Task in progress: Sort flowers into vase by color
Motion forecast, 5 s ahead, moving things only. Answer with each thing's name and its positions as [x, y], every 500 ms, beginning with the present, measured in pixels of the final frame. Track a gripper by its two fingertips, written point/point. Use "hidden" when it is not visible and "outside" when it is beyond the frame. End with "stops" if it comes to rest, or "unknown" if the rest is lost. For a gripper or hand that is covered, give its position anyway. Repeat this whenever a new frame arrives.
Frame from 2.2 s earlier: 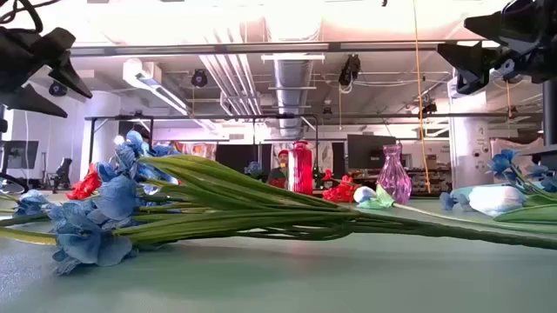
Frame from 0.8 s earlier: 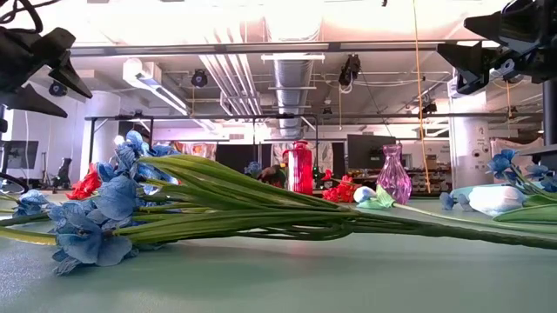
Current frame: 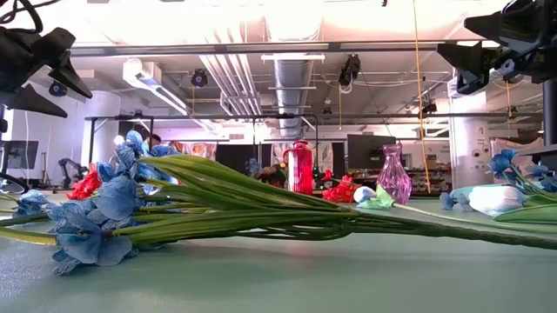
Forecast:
robot's left gripper: [66, 113]/[89, 97] [66, 113]/[89, 97] outside outside outside outside outside [173, 26]/outside [179, 50]/[175, 10] [183, 44]/[177, 5] [181, 47]/[176, 5]
robot's right gripper: [458, 40]/[433, 61] [458, 40]/[433, 61] [458, 37]/[433, 60] [436, 32]/[424, 61] [411, 22]/[407, 48] [412, 61]/[420, 88] [432, 76]/[443, 108] [414, 108]/[432, 133] [392, 98]/[413, 124] [400, 145]/[422, 154] [390, 158]/[413, 163]

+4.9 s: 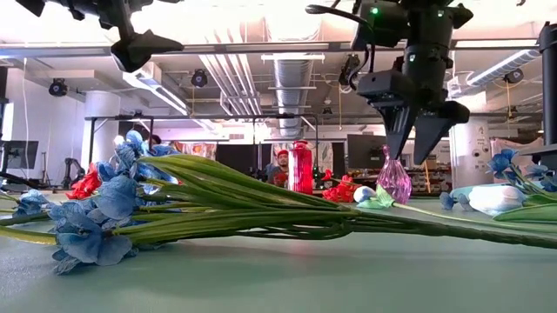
pale blue rose with long stem: [411, 207] [411, 207] [411, 207] [412, 208] [389, 195] [327, 144] [285, 91] [277, 63] [302, 63] [308, 65] [305, 77]
robot's left gripper: [181, 46]/[177, 4] [181, 47]/[175, 5] [177, 58]/[171, 18] [177, 65]/[173, 26] [180, 72]/[176, 35] [181, 69]/[178, 32] [183, 67]/[178, 29] [187, 73]/[183, 37] [195, 74]/[195, 37] [197, 74]/[196, 38] [199, 70]/[198, 34]
robot's right gripper: [395, 158]/[417, 163] [376, 156]/[401, 163] [375, 190]/[401, 192] [385, 212]/[397, 211] [381, 204]/[382, 204] [299, 129]/[300, 130] [262, 79]/[262, 80] [270, 34]/[271, 35] [309, 43]/[309, 43] [311, 44]/[311, 45] [305, 59]/[305, 60]

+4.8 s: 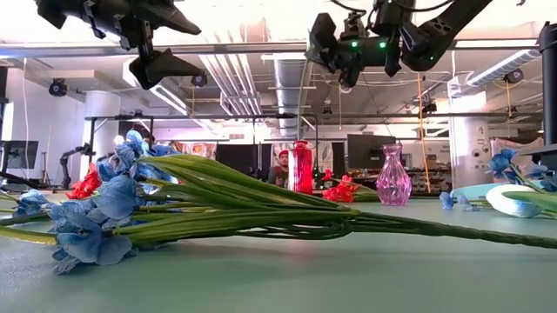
pale blue rose with long stem: [305, 73] [304, 84] [302, 95] [299, 104] [291, 107] [279, 106] stops
red flower bunch: [122, 191] [122, 191] [122, 191] [122, 191] [122, 191] [122, 191] [122, 191] [124, 192] [125, 187] [144, 122] [171, 33]
blue flower bunch with long leaves: [213, 209] [213, 209] [213, 209] [213, 209] [213, 209] [213, 209] [214, 209] [218, 209] [226, 209] [234, 209] [234, 209]
robot's left gripper: [199, 71]/[198, 35] [199, 70]/[198, 34] [199, 71]/[198, 34] [198, 73]/[197, 37] [157, 116]/[163, 84] [117, 144]/[133, 110] [100, 183]/[124, 169] [107, 217]/[127, 214] [120, 214]/[121, 214] [146, 146]/[147, 146] outside
robot's right gripper: [306, 56]/[307, 56] [303, 68]/[304, 69] [301, 76]/[304, 79] [301, 91]/[308, 97] [313, 100]/[323, 107] [323, 85]/[333, 93] stops

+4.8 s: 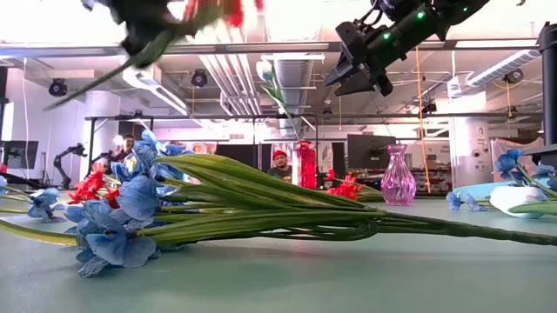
red flower bunch: [170, 37] [172, 27] [164, 35] [152, 61] [150, 79] [149, 92] [151, 103] stops
robot's left gripper: [194, 30]/[194, 30] [196, 12]/[196, 12] [161, 46]/[161, 46] [153, 68]/[153, 68] [153, 83]/[153, 83] [145, 102]/[151, 101] [121, 107]/[140, 104] [114, 104]/[130, 91] [84, 93]/[97, 73] [115, 92]/[118, 60] [147, 65]/[141, 28]
robot's right gripper: [325, 85]/[334, 94] [325, 85]/[334, 94] [326, 88]/[335, 97] [326, 89]/[336, 98] [326, 89]/[336, 97] [326, 89]/[336, 97] [327, 90]/[337, 100] [339, 85]/[349, 97] [392, 73]/[406, 87] [450, 79]/[468, 89] [518, 124]/[549, 124]

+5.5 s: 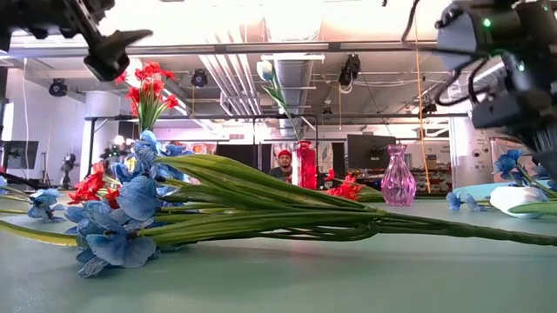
blue flower bunch: [526, 186] [523, 187] [519, 185] [488, 159] [387, 84] [390, 57] [394, 41] [400, 64] [398, 81] [397, 101] [401, 102]
robot's left gripper: [149, 29]/outside [150, 34]/outside [157, 52]/[140, 8] [159, 59]/[144, 16] [162, 64]/[149, 23] [168, 66]/[156, 25] [174, 69]/[164, 30] [176, 67]/[166, 29] [176, 69]/[166, 30] [175, 69]/[167, 30] [157, 104]/[157, 64]
robot's right gripper: outside outside outside [535, 175]/[537, 175] [387, 95]/[388, 96] [335, 34]/[336, 34] [394, 57]/[395, 57] [396, 72]/[397, 72] [388, 72]/[396, 75] [388, 80]/[403, 86] [398, 87]/[416, 96]

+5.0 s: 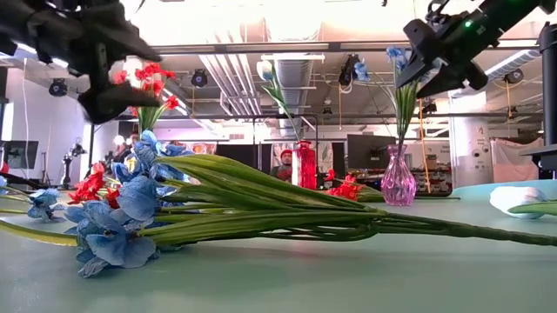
blue flower bunch: [401, 102] [403, 100] [404, 99] [405, 99] [403, 99] [406, 97] [417, 93] stops
robot's left gripper: [157, 104]/[157, 64] [109, 125]/[117, 94] [37, 136]/[48, 111] outside outside [82, 136]/[89, 117] [124, 136]/[133, 124] [120, 138]/[126, 126] [162, 163]/[173, 167] [172, 180]/[183, 189] [174, 192]/[183, 200]
robot's right gripper: [398, 87]/[416, 96] [411, 87]/[429, 101] [421, 89]/[439, 106] [431, 80]/[447, 102] [427, 76]/[439, 104] [421, 59]/[430, 91] [426, 19]/[431, 55] outside/[419, 7] outside stops

